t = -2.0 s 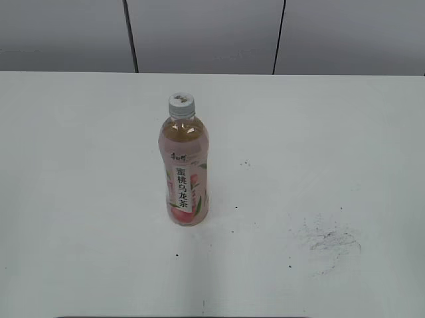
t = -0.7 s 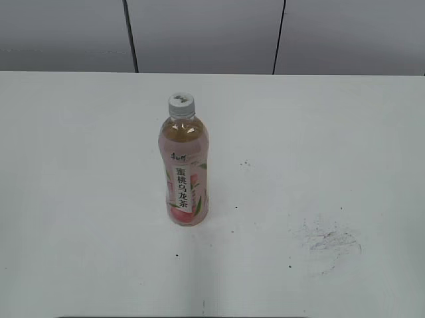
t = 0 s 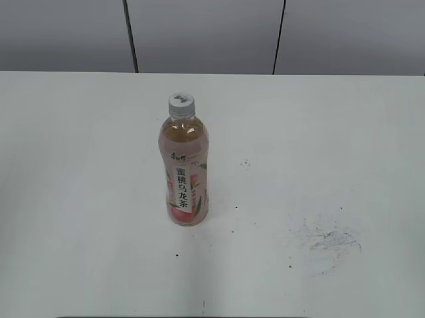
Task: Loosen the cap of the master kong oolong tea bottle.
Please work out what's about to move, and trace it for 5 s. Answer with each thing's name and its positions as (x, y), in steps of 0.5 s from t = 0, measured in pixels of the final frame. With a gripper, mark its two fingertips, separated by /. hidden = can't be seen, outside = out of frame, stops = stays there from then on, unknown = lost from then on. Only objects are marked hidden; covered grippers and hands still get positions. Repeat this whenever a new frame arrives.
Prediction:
robot's left gripper: outside outside outside/(39, 20) (63, 104)/(96, 109) (119, 130)/(142, 148) (135, 138)/(156, 162) (172, 118)/(192, 144) (201, 128)/(219, 152) (204, 131)/(217, 149) stops

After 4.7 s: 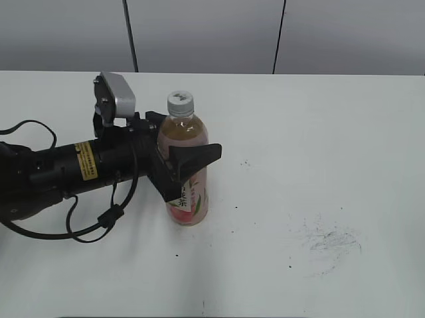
robot's right gripper: outside outside outside outside (297, 13)/(327, 4) (182, 47)/(216, 34) (162, 89)/(198, 77) (157, 103)/(192, 92) (164, 117)/(198, 105) (169, 115)/(197, 105) (171, 111)/(195, 103)

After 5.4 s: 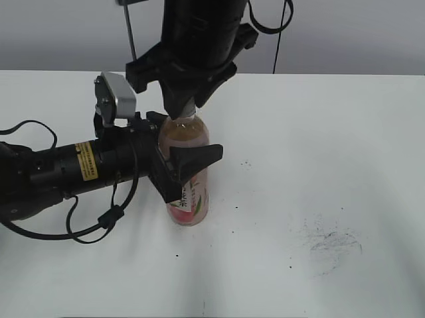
robot's right gripper: (176, 111)/(193, 101) (182, 112)/(187, 95) (184, 111)/(174, 94) (170, 108)/(166, 105) (162, 119)/(177, 89) (170, 110)/(198, 93) (174, 114)/(191, 104) (180, 117)/(184, 102) (188, 118)/(174, 101) (190, 113)/(166, 104) (183, 129)/(168, 94)

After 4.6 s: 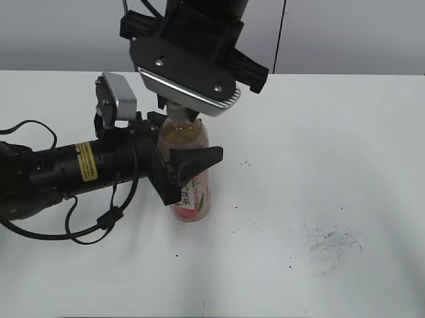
robot's right gripper: (190, 113)/(167, 104) (177, 129)/(174, 94) (163, 115)/(196, 103) (168, 112)/(194, 105) (172, 118)/(184, 104) (181, 122)/(169, 105) (184, 123)/(161, 110) (179, 125)/(163, 90) (163, 110)/(195, 93) (163, 108)/(190, 98) (171, 107)/(187, 98)

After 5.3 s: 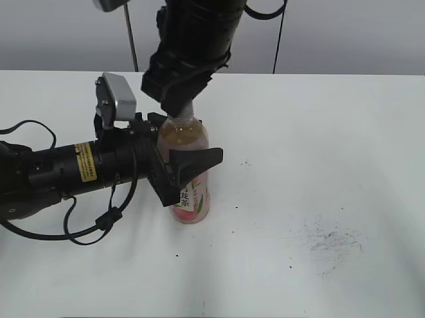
robot's right gripper: (174, 109)/(184, 96) (180, 109)/(176, 93) (178, 109)/(172, 95) (169, 123)/(189, 97) (168, 105)/(190, 94) (168, 105)/(190, 93) (168, 105)/(191, 93) (165, 97)/(193, 82) (171, 113)/(198, 98) (175, 111)/(191, 101) (181, 115)/(185, 98)

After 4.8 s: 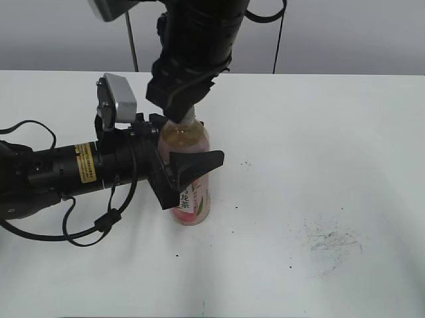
robot's right gripper: (178, 114)/(188, 99) (187, 115)/(179, 98) (193, 111)/(171, 101) (195, 123)/(165, 91) (167, 118)/(195, 94) (172, 110)/(197, 100) (177, 113)/(187, 99) (182, 117)/(171, 100) (188, 113)/(165, 106) (179, 128)/(147, 97) (163, 123)/(187, 94)

